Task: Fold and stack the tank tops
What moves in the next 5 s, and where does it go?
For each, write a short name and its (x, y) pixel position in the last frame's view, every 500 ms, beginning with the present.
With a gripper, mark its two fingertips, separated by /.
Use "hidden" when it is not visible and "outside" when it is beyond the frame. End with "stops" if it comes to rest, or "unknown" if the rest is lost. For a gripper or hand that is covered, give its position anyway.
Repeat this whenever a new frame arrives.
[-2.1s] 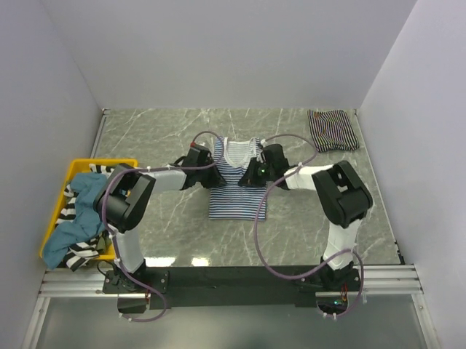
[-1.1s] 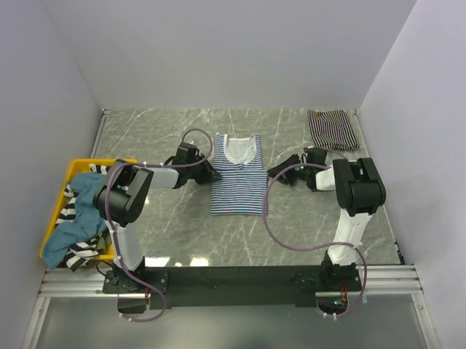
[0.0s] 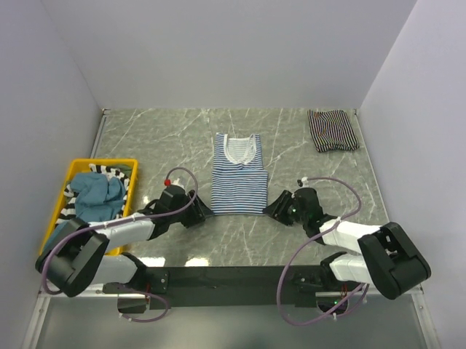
blue and white striped tank top: (239, 175) (239, 176) (237, 184) (233, 195) (233, 200) (230, 192) (228, 178) (231, 172) (234, 167) (234, 170) (232, 177)
robot's left gripper: (204, 219)/(213, 213) (211, 213)/(215, 209) (213, 217)/(213, 217) (207, 248)/(207, 248) (208, 213)/(208, 213) (203, 175)/(203, 175) (211, 158)/(211, 158) (218, 144)/(221, 141) (205, 141)/(211, 134) (208, 186)/(213, 180) (202, 185)/(207, 179)
robot's right gripper: (263, 211)/(269, 214) (262, 211)/(265, 213) (264, 217)/(264, 217) (259, 245)/(259, 245) (260, 212)/(260, 212) (255, 177)/(255, 177) (255, 171)/(255, 171) (258, 163)/(260, 164) (260, 142)/(268, 146) (254, 151)/(262, 153) (256, 178)/(263, 179)

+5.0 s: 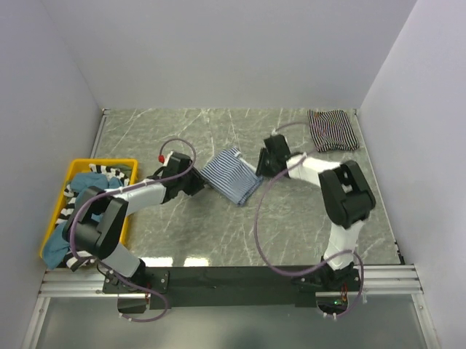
blue and white striped tank top: (232, 176) (234, 189) (234, 189) (234, 189) (236, 186) (242, 185) (249, 188) stops
robot's left gripper: (203, 186)/(208, 180) (201, 176)/(206, 171) (204, 182)/(209, 177) (204, 183)/(209, 178) (204, 183)/(209, 179) (211, 186)/(217, 182) (217, 188)/(225, 184) (222, 188)/(229, 185) (234, 177)/(236, 176) (240, 188)/(242, 187) (241, 190)/(243, 189)
robot's right gripper: (256, 173)/(263, 175) (257, 195)/(267, 198) (244, 182)/(254, 184) (245, 184)/(245, 184) (246, 173)/(246, 173) (257, 175)/(257, 175) (269, 184)/(269, 184) (272, 185)/(274, 186) (274, 174)/(280, 176) (267, 195)/(272, 197) (267, 189)/(273, 192)

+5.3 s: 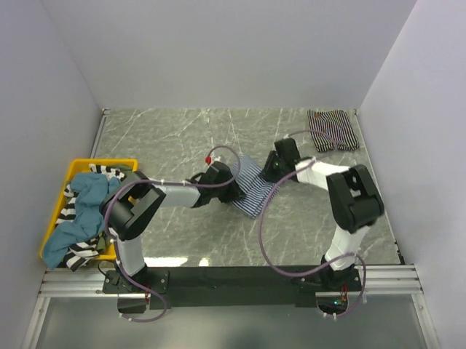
blue and white striped tank top: (251, 187) (251, 207) (251, 207) (251, 207) (251, 207) (250, 205) (258, 186) (267, 167) (288, 146) (306, 134) (316, 125)
robot's left gripper: (242, 197)/(245, 195) (257, 209)/(263, 206) (238, 163)/(246, 160) (238, 172)/(246, 172) (235, 178)/(241, 177) (230, 191)/(234, 189) (224, 191)/(230, 188) (211, 164)/(219, 161) (203, 179)/(211, 177) (203, 184)/(212, 184) (204, 188)/(213, 187)
robot's right gripper: (260, 176)/(266, 178) (249, 159)/(257, 161) (272, 182)/(280, 188) (258, 229)/(265, 237) (251, 225)/(258, 237) (248, 219)/(254, 229) (262, 219)/(262, 219) (265, 179)/(265, 179) (304, 145)/(304, 145) (322, 129)/(322, 129) (332, 114)/(332, 114)

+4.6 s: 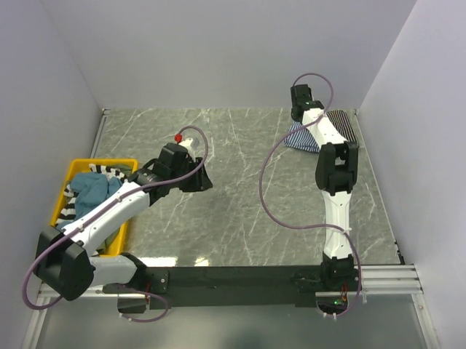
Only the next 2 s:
blue and white striped tank top: (308, 132) (318, 123) (324, 122) (328, 125) (330, 127)
robot's right gripper: (324, 126)/(324, 126) (335, 112)/(335, 112) (340, 119)/(340, 119) (337, 131)/(346, 130) (331, 121)/(352, 125)

